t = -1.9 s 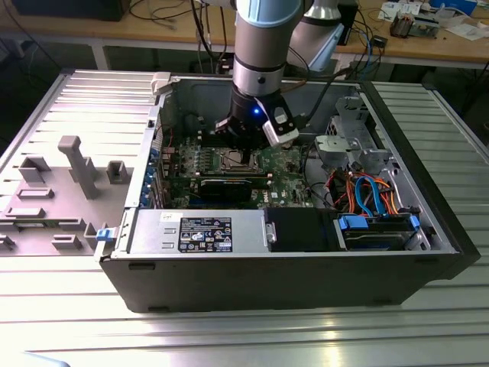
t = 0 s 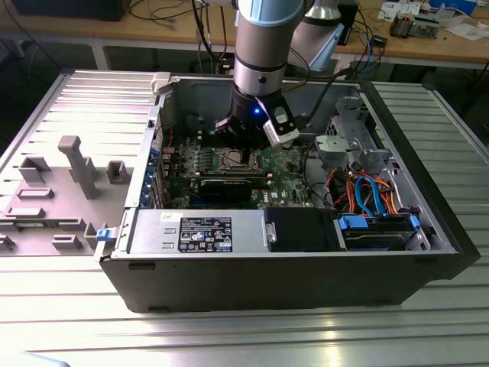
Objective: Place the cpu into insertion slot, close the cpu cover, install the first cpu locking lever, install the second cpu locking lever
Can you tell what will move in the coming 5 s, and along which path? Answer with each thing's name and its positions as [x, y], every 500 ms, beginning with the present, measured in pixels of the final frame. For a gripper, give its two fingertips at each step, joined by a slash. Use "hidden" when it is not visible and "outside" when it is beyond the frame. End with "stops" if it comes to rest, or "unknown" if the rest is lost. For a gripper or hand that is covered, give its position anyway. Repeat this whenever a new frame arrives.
metal cpu locking lever: [249, 164] [249, 164] [246, 164] [243, 166] [241, 167] stops
gripper: [245, 160]/[244, 160] [244, 161]/[244, 161] [242, 163]/[242, 163] [237, 163]/[237, 163] [229, 167]/[228, 167] [229, 168]/[228, 168] [229, 168]/[228, 168] [228, 166]/[228, 166] [227, 168]/[227, 168] [225, 168]/[225, 168] [222, 170]/[222, 170]

